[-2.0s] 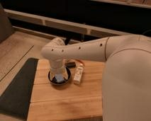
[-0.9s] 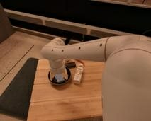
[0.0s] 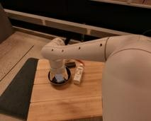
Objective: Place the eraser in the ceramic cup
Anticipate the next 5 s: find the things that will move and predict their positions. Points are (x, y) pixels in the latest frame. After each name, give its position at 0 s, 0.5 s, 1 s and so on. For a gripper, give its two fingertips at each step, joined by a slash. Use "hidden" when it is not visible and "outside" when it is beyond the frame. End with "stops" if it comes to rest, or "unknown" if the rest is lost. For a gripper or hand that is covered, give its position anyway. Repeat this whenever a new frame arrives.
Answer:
robot's right gripper: (53, 80)/(67, 78) (51, 81)/(66, 78) (50, 83)/(64, 74) (52, 81)/(64, 70) (58, 75)/(68, 65) (70, 67)/(72, 57) (74, 64)/(71, 55) (78, 65)/(74, 56) (77, 63)/(73, 54) (70, 60)/(64, 51) (69, 60)/(63, 52)

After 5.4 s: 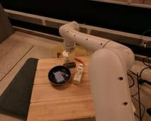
robot's right gripper: (71, 62)/(66, 53) (72, 63)/(67, 55) (72, 63)/(67, 55) (72, 62)/(67, 55) (73, 65)/(68, 57) (73, 65)/(68, 58) (73, 69)/(68, 62) (73, 69)/(68, 63) (69, 68)/(63, 61) (69, 70)/(62, 63) (69, 71)/(62, 65)

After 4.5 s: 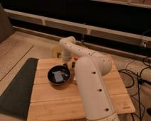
black eraser: (70, 65) (70, 65) (70, 65) (71, 64) (71, 62) (66, 55) (63, 51) (64, 51) hidden hidden (63, 52)
robot's right gripper: (69, 70)/(62, 63) (69, 71)/(62, 65) (68, 71)/(64, 67) (67, 68)/(67, 68) (68, 68)/(68, 67) (63, 59)/(62, 59) (60, 56)/(60, 56) (64, 52)/(63, 52) (65, 52)/(65, 51) (65, 51)/(65, 51) (64, 53)/(63, 53)

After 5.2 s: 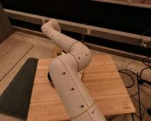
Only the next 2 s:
black eraser: (63, 52) (66, 51) (66, 50) (67, 50) (67, 50)

